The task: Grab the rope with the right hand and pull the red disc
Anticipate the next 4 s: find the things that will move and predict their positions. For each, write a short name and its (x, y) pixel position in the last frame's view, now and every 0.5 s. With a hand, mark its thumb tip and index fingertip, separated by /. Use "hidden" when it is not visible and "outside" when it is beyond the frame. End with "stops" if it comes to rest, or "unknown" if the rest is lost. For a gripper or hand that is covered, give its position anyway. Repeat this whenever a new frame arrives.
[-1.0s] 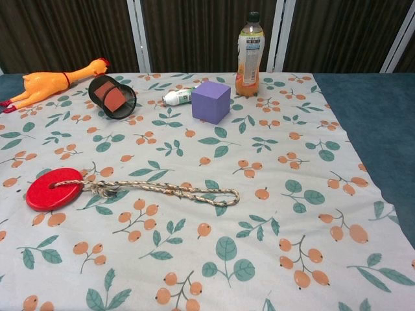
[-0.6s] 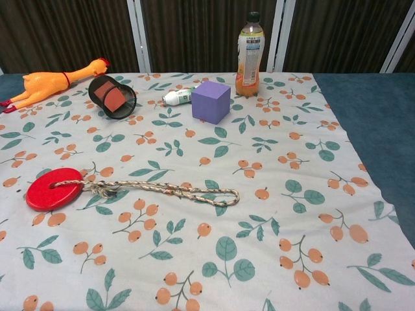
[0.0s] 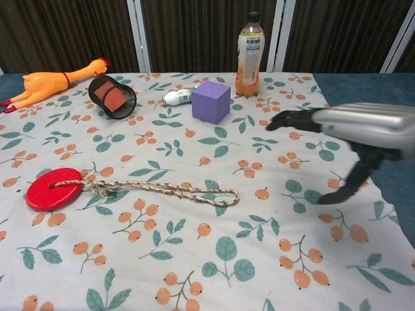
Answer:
red disc: (54, 189) (54, 189) (54, 189) (59, 189) (73, 190) (115, 192) (272, 187) (322, 183) (322, 183)
braided rope loop: (150, 190) (150, 190) (150, 190) (154, 197) (165, 198) (209, 177) (357, 146) (378, 163) (353, 166)
five-fingered robot hand: (319, 201)/(268, 129) (254, 227)/(206, 165) (254, 245)/(202, 182) (253, 242)/(206, 181) (249, 219)/(214, 172) (278, 152)/(276, 148) outside outside (335, 112)/(323, 105)

